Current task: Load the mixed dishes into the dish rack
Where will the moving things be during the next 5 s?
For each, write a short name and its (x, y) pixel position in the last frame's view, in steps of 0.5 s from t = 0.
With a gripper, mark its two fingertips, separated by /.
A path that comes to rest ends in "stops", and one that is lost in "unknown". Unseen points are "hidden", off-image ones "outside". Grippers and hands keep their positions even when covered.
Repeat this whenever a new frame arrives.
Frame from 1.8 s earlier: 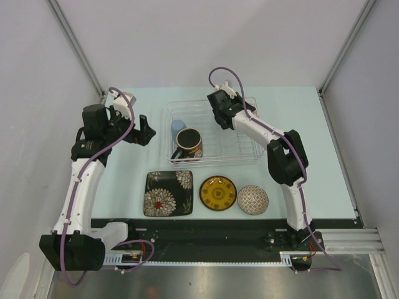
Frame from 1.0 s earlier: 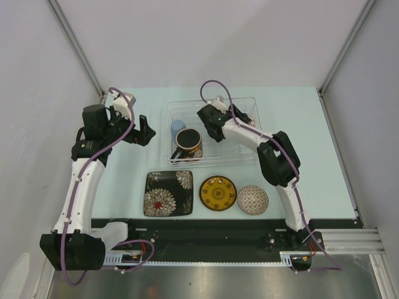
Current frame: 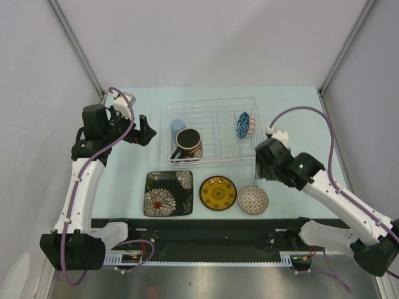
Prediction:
brown patterned bowl: (252, 200) (251, 199) (250, 197) (251, 183) hidden hidden (251, 143) (251, 144) (250, 145) (250, 145) hidden
robot's right gripper: (259, 171)/(276, 171) (258, 202)/(273, 205) (259, 205)/(263, 207) (265, 189)/(265, 190) (271, 131)/(271, 131) (269, 129)/(269, 129) (266, 132)/(266, 132) (263, 136)/(263, 136) (261, 138)/(262, 137) (254, 146)/(259, 142) (243, 141)/(260, 134)

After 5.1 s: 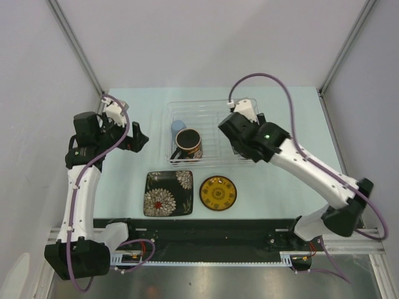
black floral square plate: (168, 194) (168, 194) (168, 194) (169, 194) (171, 193) (173, 194) (170, 193) (167, 191) (166, 199) (169, 196) (181, 187)
robot's left gripper: (128, 131)/(148, 138) (128, 167)/(142, 182) (130, 176)/(141, 194) (133, 179)/(141, 198) (143, 176)/(147, 197) (147, 181)/(150, 202) (149, 182)/(153, 203) (148, 183)/(154, 203) (143, 168)/(153, 187) (126, 153)/(142, 169) (115, 140)/(132, 148)
robot's right gripper: (242, 143)/(262, 136) (206, 185)/(219, 179) (187, 192)/(198, 187) (185, 193)/(195, 189) (184, 193)/(194, 189) (184, 190)/(194, 187) (167, 184)/(174, 181) (168, 182)/(174, 179) (180, 193)/(184, 190) (181, 188)/(183, 186) (190, 175)/(191, 173)

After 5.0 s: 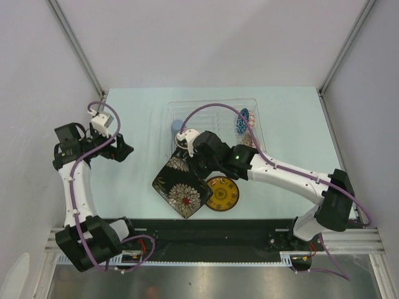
black floral square plate: (182, 187) (188, 133) (217, 106) (221, 102) (219, 108) (219, 110) (219, 113) (222, 116) (222, 118) stops
robot's left gripper: (116, 140)/(133, 148) (122, 145)/(138, 151) (123, 145)/(138, 151) (124, 146)/(138, 150) (126, 148)/(139, 152) stops
robot's right gripper: (190, 173)/(192, 171) (196, 115)/(197, 114) (233, 84)/(234, 83) (221, 91)/(222, 90) (216, 96)/(216, 95) (213, 99)/(213, 98) (218, 105)/(218, 104) (223, 117)/(225, 97) (223, 120)/(226, 99) (218, 115)/(225, 96) (219, 114)/(228, 95)

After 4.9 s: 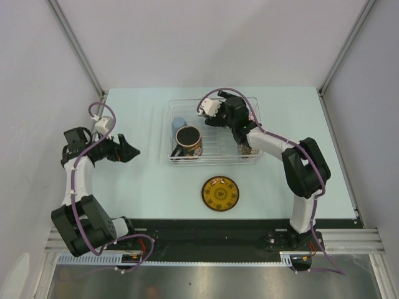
yellow round plate: (220, 193) (220, 193) (220, 193) (220, 193) (220, 193) (220, 193) (221, 192) (222, 190) (222, 183) (222, 163) (228, 132)
robot's left gripper: (125, 148)/(139, 151) (126, 148)/(139, 151) (122, 139)/(136, 143) (152, 148)/(162, 166) (178, 170)/(181, 191) (189, 182)/(190, 202) (199, 179)/(201, 198) (207, 182)/(208, 202) (207, 178)/(211, 197) (141, 122)/(158, 140) (114, 131)/(131, 136)
robot's right gripper: (219, 114)/(228, 95) (223, 119)/(234, 101) (231, 120)/(249, 103) (240, 182)/(258, 184) (232, 187)/(245, 196) (230, 187)/(239, 193) (230, 187)/(238, 193) (227, 187)/(233, 191) (229, 185)/(230, 186) (227, 159)/(228, 158) (234, 126)/(234, 124)

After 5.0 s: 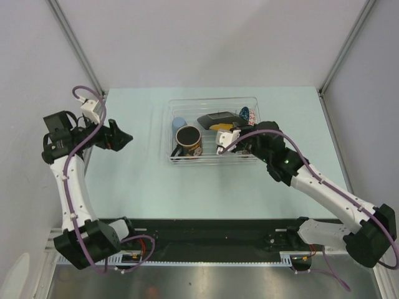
yellow round plate: (228, 131) (227, 143) (228, 148) (229, 148) (229, 149) (229, 149) (230, 135) (230, 135) (231, 141) stops
robot's right gripper: (232, 125)/(233, 124) (229, 137)/(229, 135) (228, 142)/(228, 141) (230, 142)/(230, 140) (231, 144)/(231, 143) (229, 144)/(229, 142) (232, 121)/(232, 119) (231, 129)/(232, 128) (232, 137)/(233, 135) stops

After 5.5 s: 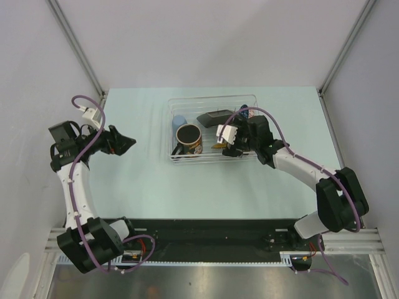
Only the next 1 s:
robot's left gripper: (120, 135)/(135, 140) (120, 135)/(135, 140) (136, 141)/(151, 149)
robot's right gripper: (228, 147)/(233, 126) (228, 141)/(243, 122) (232, 151)/(250, 144)

